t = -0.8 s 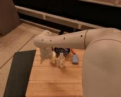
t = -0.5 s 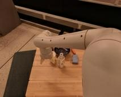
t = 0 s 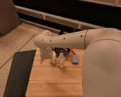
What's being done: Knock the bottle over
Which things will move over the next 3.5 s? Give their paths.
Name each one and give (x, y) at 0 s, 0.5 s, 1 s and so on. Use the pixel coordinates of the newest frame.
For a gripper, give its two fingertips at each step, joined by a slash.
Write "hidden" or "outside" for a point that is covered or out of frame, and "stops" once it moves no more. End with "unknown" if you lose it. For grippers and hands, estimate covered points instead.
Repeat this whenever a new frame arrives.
clear plastic bottle: (61, 61) (61, 61) (61, 61) (61, 61) (61, 61) (63, 60) (64, 57) (70, 64)
robot's right gripper: (42, 63)/(54, 62) (42, 63)/(54, 62) (42, 63)/(54, 62) (43, 64)/(54, 63) (45, 62)/(56, 61) (51, 59)/(61, 60) (54, 55)/(65, 56) (55, 54)/(66, 55)

